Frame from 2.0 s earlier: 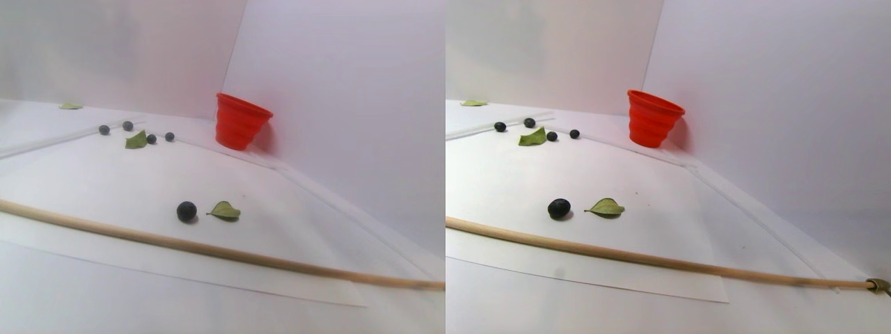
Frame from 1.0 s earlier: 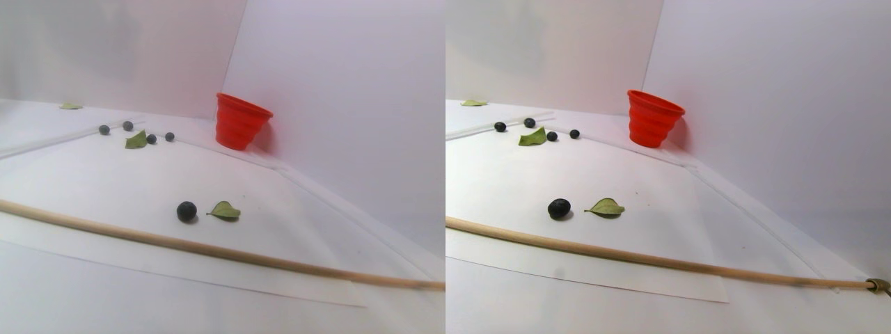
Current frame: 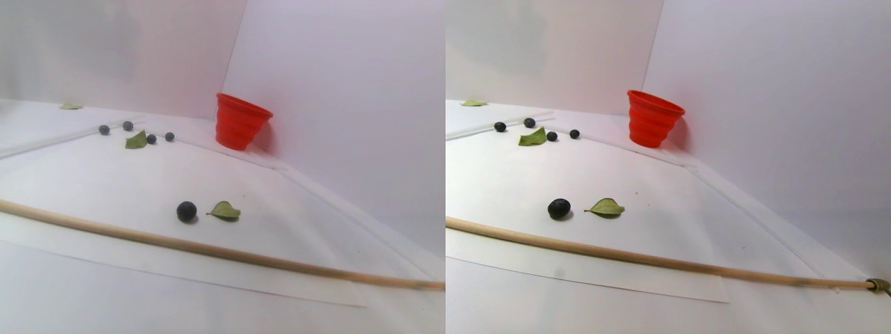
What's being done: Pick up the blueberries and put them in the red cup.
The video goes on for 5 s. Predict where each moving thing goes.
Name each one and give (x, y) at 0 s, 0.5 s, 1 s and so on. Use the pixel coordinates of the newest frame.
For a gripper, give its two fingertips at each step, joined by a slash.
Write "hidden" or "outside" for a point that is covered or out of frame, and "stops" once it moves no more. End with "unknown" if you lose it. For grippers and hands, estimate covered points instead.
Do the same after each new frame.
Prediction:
black gripper with pink tips: outside outside outside outside outside outside outside outside (228, 19)/(262, 13) (228, 38)/(260, 34) (227, 69)/(258, 69)

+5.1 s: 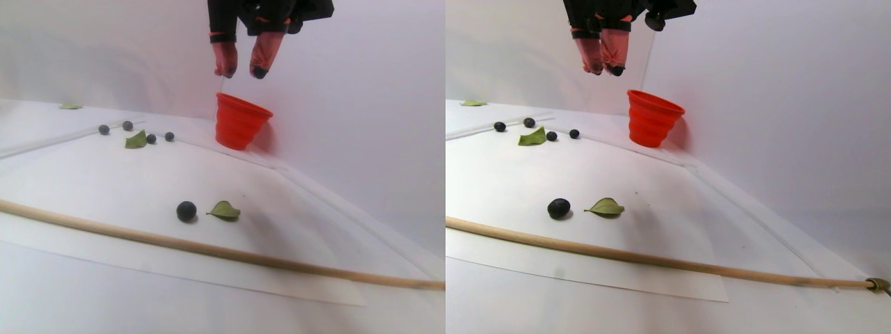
black gripper with pink tips: (227, 75)/(258, 77) (211, 102)/(241, 107) (202, 133)/(232, 140) (194, 160)/(226, 169) (188, 175)/(222, 184) (183, 188)/(217, 197) (177, 195)/(211, 203) (171, 200)/(204, 210) (168, 205)/(203, 214) stops

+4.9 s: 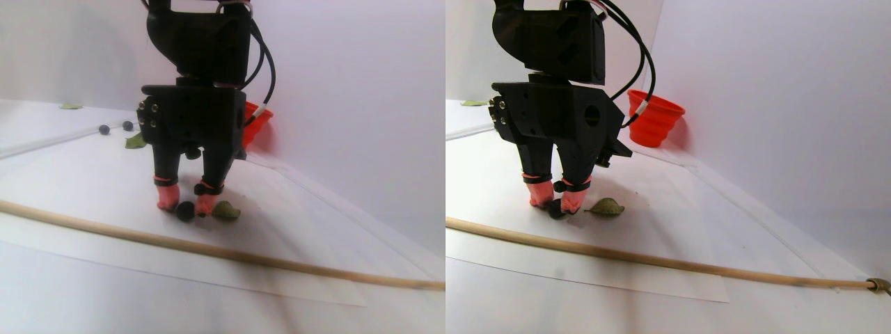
blueberry: (187, 212) (185, 212) (187, 203) (189, 195) (192, 173) (200, 157) (207, 146) (211, 130) (213, 117) (214, 104) (216, 93)
black gripper with pink tips: (170, 210)/(203, 216) (173, 210)/(200, 216) (175, 202)/(201, 207) (177, 193)/(202, 198) (179, 171)/(204, 174) (187, 157)/(211, 158) (196, 148)/(217, 146) (201, 133)/(220, 129) (203, 119)/(222, 115) (204, 107)/(223, 103) (206, 95)/(223, 91)

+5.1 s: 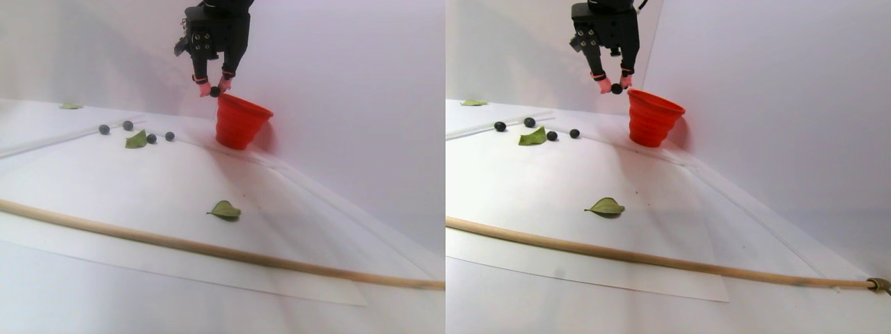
blueberry: (216, 90) (227, 88) (235, 86) (242, 88) hidden hidden hidden hidden hidden hidden hidden
black gripper with pink tips: (206, 93)/(223, 89) (220, 90)/(235, 85) (227, 89)/(242, 83) (234, 90)/(249, 85) (229, 91)/(249, 86) (222, 89)/(243, 84) (206, 84)/(228, 80) (193, 86)/(216, 85) (175, 93)/(199, 94) (163, 105)/(188, 107) (154, 120)/(179, 123)

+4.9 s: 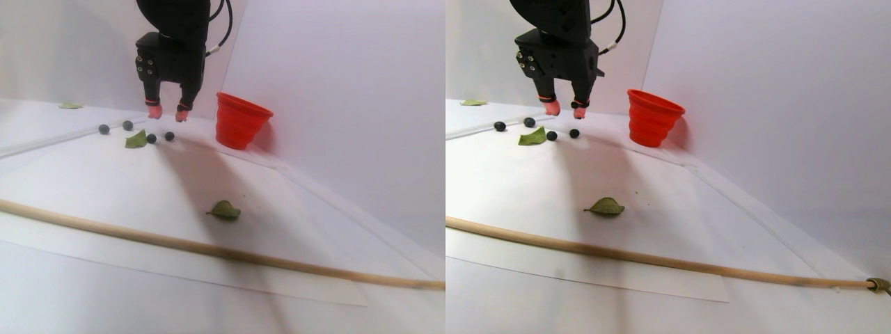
blueberry: (152, 139) (152, 139) (152, 139) (152, 139) (152, 139) (152, 139) (153, 138) (158, 133) (172, 126) (183, 116) (194, 104)
black gripper with pink tips: (156, 118)/(181, 121) (147, 127)/(172, 131) (143, 135)/(168, 138) (140, 137)/(165, 141) (141, 138)/(164, 142) (145, 138)/(162, 142) (146, 136)/(162, 140) (150, 131)/(168, 135) (163, 126)/(181, 127) (175, 117)/(193, 116) (186, 105)/(204, 104)

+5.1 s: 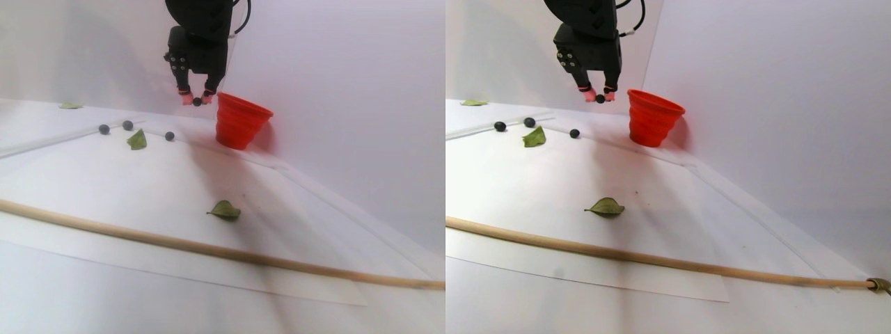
blueberry: (196, 102) (211, 90) (223, 79) (236, 76) (244, 83) hidden hidden hidden hidden hidden hidden
black gripper with pink tips: (188, 103)/(206, 102) (202, 93)/(219, 90) (214, 82)/(231, 78) (227, 78)/(244, 74) (235, 87)/(252, 83) (232, 89)/(252, 86) (214, 81)/(235, 79) (200, 89)/(221, 90) (188, 95)/(212, 96) (175, 111)/(199, 115) (165, 124)/(191, 128)

